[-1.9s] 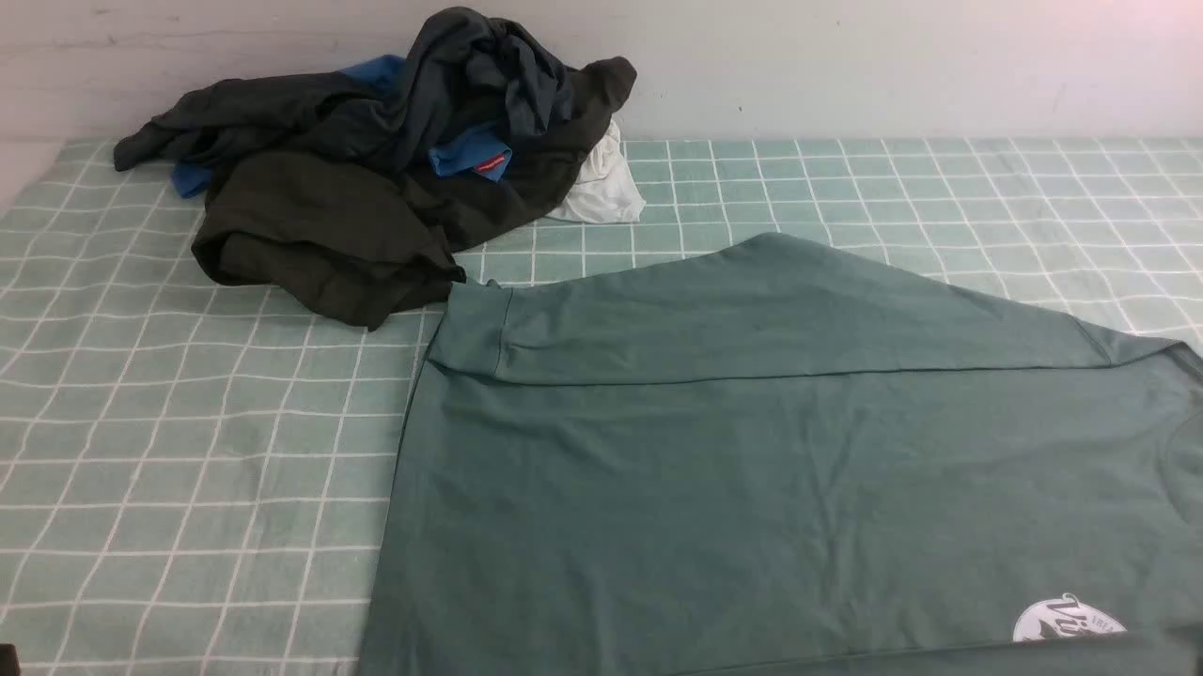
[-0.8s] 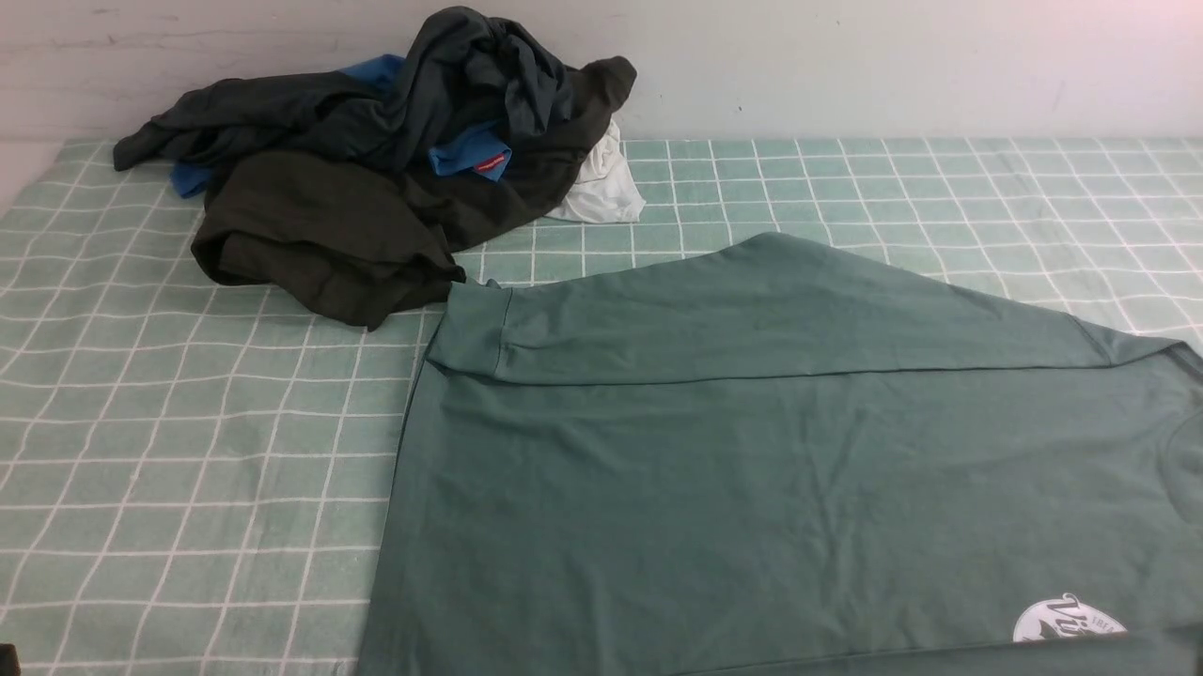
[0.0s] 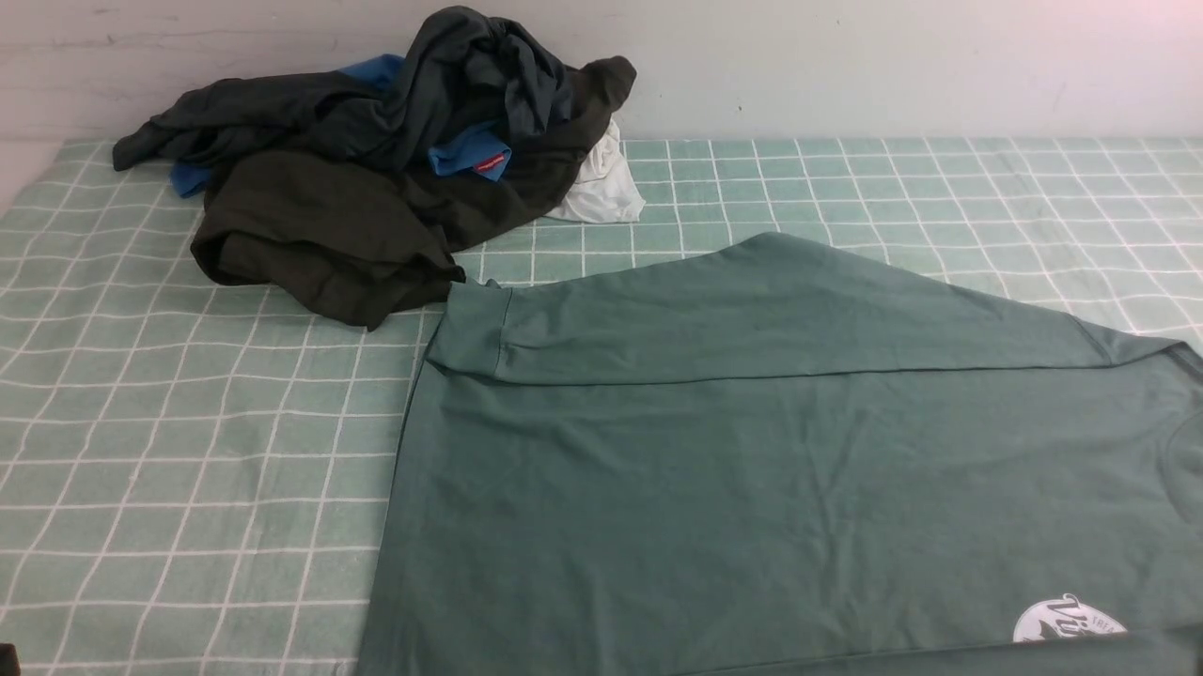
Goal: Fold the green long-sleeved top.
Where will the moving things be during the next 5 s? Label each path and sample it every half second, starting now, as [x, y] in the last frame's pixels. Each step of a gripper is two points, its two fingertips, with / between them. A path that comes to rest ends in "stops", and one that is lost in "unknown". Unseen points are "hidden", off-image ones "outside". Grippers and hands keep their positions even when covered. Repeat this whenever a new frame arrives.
robot's left gripper: [4, 673]/[4, 673] [39, 664]/[39, 664] [119, 645]/[119, 645] [112, 557]/[112, 557] [189, 603]/[195, 611] outside outside outside outside [511, 485]/[512, 486] [527, 414]/[529, 417]
robot's right gripper: outside outside outside outside [1117, 584]/[1117, 584] outside outside outside stops

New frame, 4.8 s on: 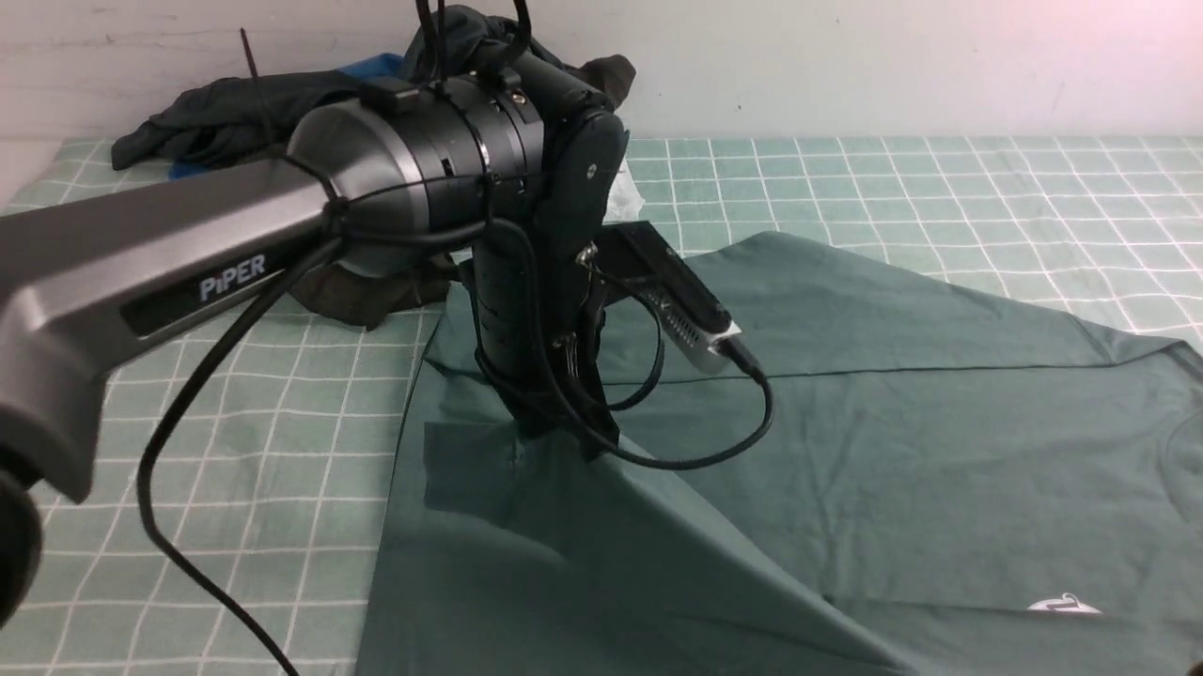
robot's left gripper: [535, 424]/[536, 426] [523, 426]/[525, 428] [498, 432]/[505, 442] [489, 284]/[526, 321] [420, 317]/[467, 334] [425, 368]/[470, 375] [431, 377]/[476, 379] [448, 360]/[473, 360] [475, 330]/[479, 330] [508, 257]/[511, 257] [472, 256]/[476, 255]
robot's right gripper: outside outside outside outside outside outside outside outside [1200, 535]/outside outside [1157, 543]/[1189, 528]

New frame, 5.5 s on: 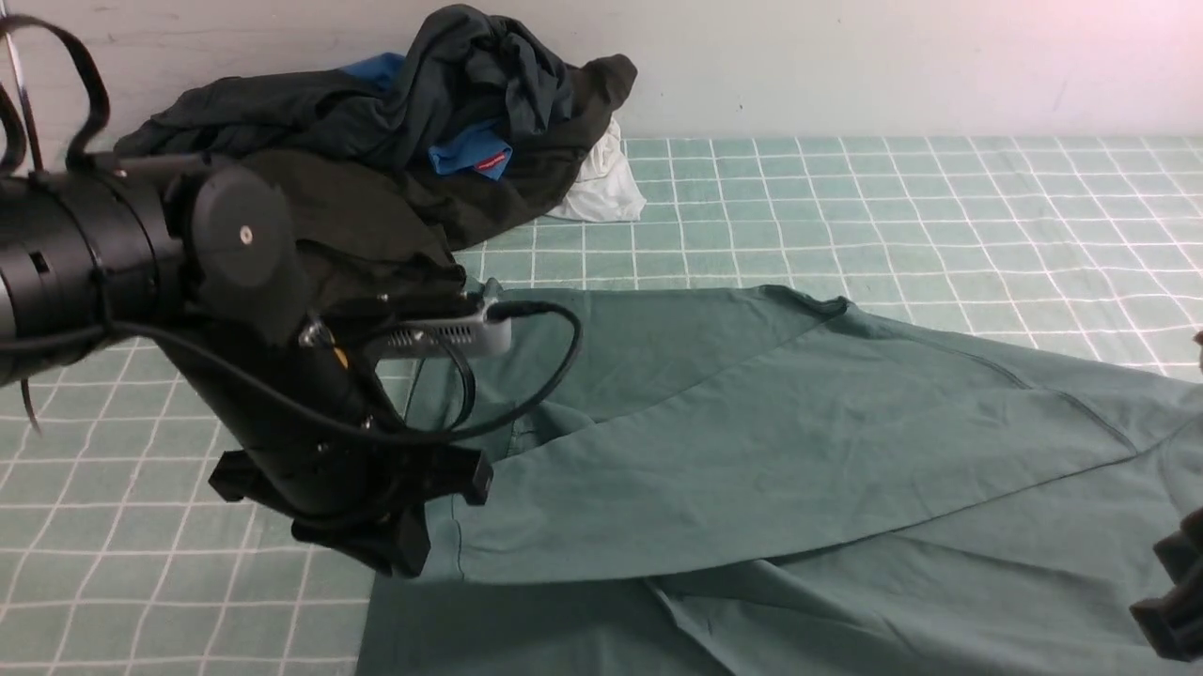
green long-sleeved top: [789, 499] [789, 499] [789, 499] [789, 499] [789, 499] [773, 505] [750, 514] [741, 518] stops
robot's left gripper: [404, 560]/[415, 561] [349, 656]/outside outside outside outside outside outside outside outside outside outside
robot's right gripper: [1178, 560]/outside [1124, 665]/[1167, 634] outside/[1146, 660] outside/[1148, 658] outside/[1153, 654] outside/[1156, 648] outside outside outside outside [1118, 655]/[1117, 649]

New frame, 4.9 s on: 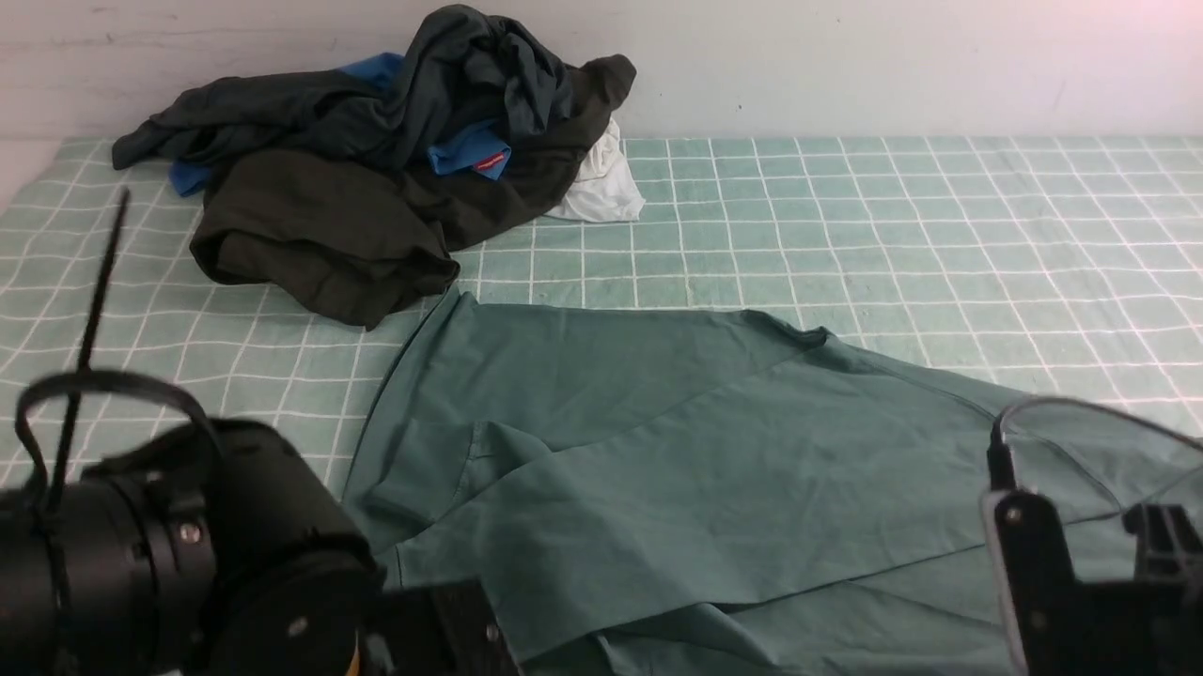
green long-sleeved top: [741, 518] [739, 476] [737, 435] [735, 431] [733, 432] [733, 432] [734, 431] [736, 430] [737, 430] [737, 430] [791, 425]
robot's left gripper: outside [370, 374]/[372, 376] [369, 285]/[371, 286] [402, 301]/[406, 304] [368, 275]/[410, 305] [380, 289]/[390, 295] [456, 359]/[456, 359] [422, 423]/[422, 423] [415, 437]/[415, 437] stops
robot's right gripper: outside [1064, 451]/[1064, 446] [990, 352]/[991, 349] [935, 361]/[937, 358] [940, 310]/[973, 290] [777, 394]/[788, 388] [858, 280]/[859, 280] [1112, 288]/[1114, 288] outside [1196, 492]/outside outside

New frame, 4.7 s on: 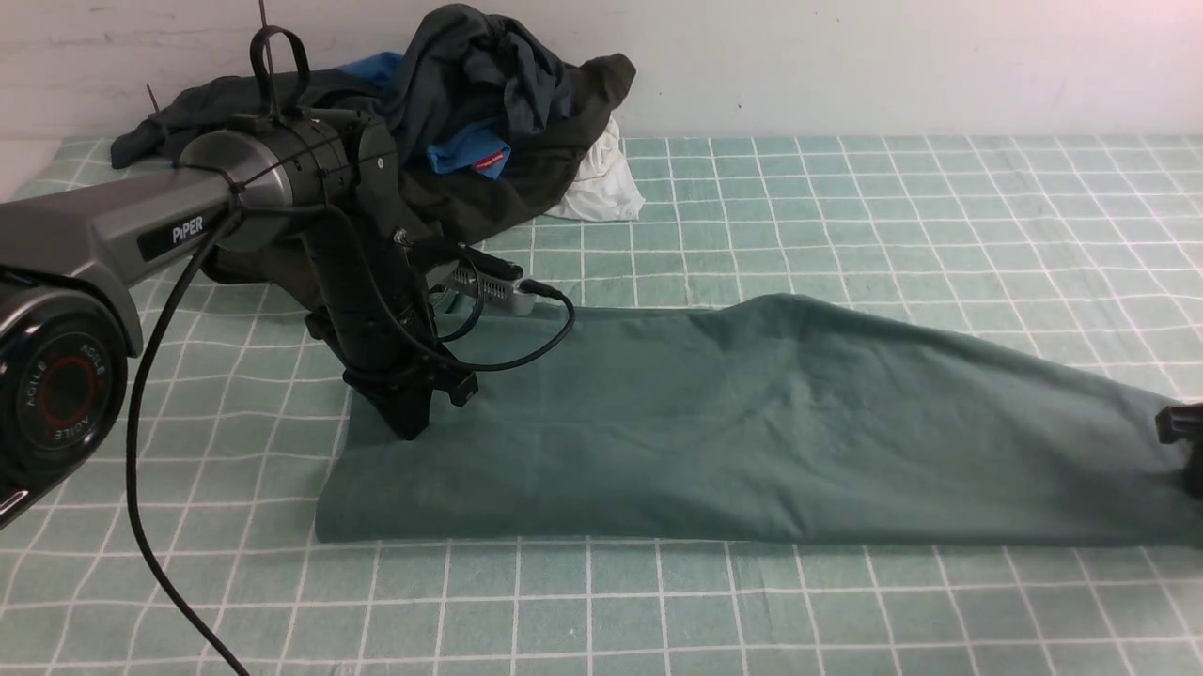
green long-sleeved top: [737, 430] [828, 422] [819, 415] [772, 421] [751, 433] stops
robot's left gripper: [417, 438]/[417, 438] [409, 390]/[409, 390] [351, 330]/[351, 330] [313, 303]/[314, 303] [316, 303]/[316, 303] [457, 324]/[457, 324] [593, 496]/[593, 496] [436, 309]/[436, 309] [228, 341]/[228, 342] [1, 517]/[1, 517] outside
robot's right gripper: [1196, 491]/outside outside [1000, 174]/[1005, 172] [682, 292]/[686, 290] [551, 369]/[561, 366] [776, 269]/[823, 251] [869, 393]/[904, 384] [891, 263]/[929, 255] [1049, 89]/[1086, 81] outside outside

